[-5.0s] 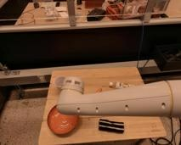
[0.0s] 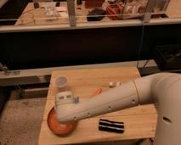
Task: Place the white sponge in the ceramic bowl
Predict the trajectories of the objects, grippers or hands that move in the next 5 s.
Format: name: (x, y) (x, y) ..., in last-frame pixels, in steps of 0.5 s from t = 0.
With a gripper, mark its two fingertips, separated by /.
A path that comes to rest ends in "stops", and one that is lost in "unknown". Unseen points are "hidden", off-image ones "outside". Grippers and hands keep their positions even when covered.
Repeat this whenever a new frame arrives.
robot's right gripper: (62, 111)/(60, 110) (61, 111)/(59, 110) (60, 111)/(57, 109) (63, 112)/(53, 107) (62, 112)/(52, 106) (62, 111)/(50, 106) (63, 111)/(48, 104) (63, 111)/(46, 103) stops

